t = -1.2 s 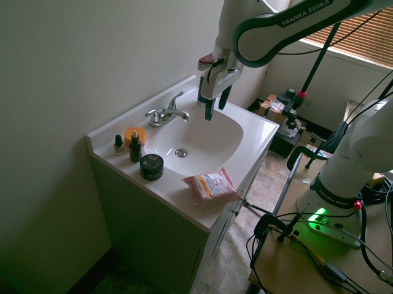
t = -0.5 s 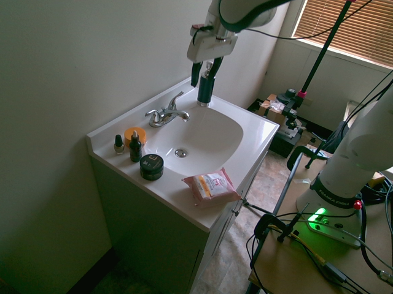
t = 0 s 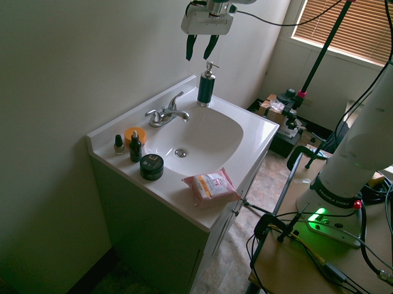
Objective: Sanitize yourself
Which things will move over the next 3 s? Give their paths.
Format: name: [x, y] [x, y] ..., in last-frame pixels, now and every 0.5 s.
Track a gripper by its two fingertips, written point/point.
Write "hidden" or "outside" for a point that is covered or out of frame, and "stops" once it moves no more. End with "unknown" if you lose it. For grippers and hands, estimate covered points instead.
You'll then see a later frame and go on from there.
robot gripper: [189, 61]/[205, 59] [198, 58]/[208, 57] [206, 60]/[210, 60] [209, 62]/[211, 63] [210, 65]/[212, 66] [207, 69]/[210, 70] [205, 74]/[207, 74]

